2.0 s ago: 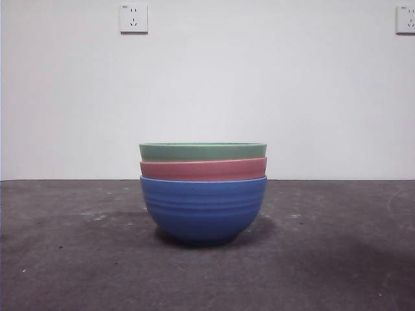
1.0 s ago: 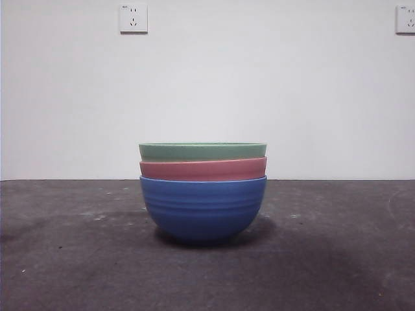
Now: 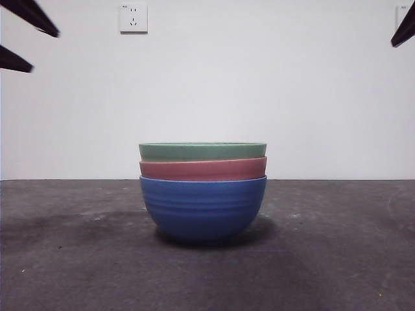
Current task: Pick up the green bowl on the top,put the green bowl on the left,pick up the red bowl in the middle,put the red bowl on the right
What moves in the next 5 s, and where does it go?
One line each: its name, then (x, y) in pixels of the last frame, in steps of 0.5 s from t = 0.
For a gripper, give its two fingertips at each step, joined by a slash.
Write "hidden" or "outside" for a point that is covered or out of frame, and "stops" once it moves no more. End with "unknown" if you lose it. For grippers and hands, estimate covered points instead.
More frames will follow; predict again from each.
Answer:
green bowl: (202, 177) (202, 177) (202, 177) (201, 172) (201, 165) (199, 127) (112, 108) (73, 175) (74, 204) (78, 205) (78, 205)
left gripper: (31, 69)/(57, 34) (114, 94)/(144, 81) (135, 154)/(163, 150) (146, 149)/(157, 151) (150, 141)/(155, 144) (148, 104)/(154, 106) (62, 82)/(69, 83) (25, 151)/(31, 153) (20, 167)/(41, 167) (5, 100)/(53, 91) (0, 39)/(45, 23)
right gripper: (393, 45)/(414, 75) (383, 62)/(414, 91) (385, 64)/(414, 93) (385, 64)/(414, 93) (385, 64)/(414, 93) (387, 66)/(414, 95) (387, 67)/(414, 96) (385, 63)/(414, 93) (364, 58)/(397, 87) (297, 76)/(335, 97) (252, 133)/(282, 139)

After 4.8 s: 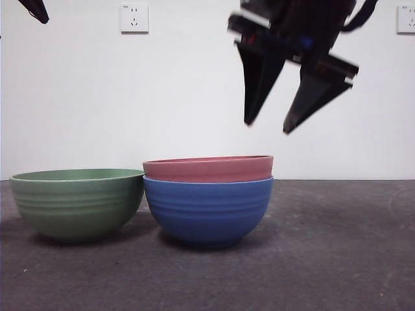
red bowl: (208, 192) (212, 188) (213, 187) (209, 166) (306, 111) (346, 177) (336, 197) (330, 204) stops
right gripper: (248, 124)/(286, 132) (258, 150)/(275, 150) (263, 161)/(269, 158) (261, 139)/(267, 136) (355, 75)/(362, 74) (396, 146)/(402, 144) (366, 105)/(387, 109) outside outside outside outside

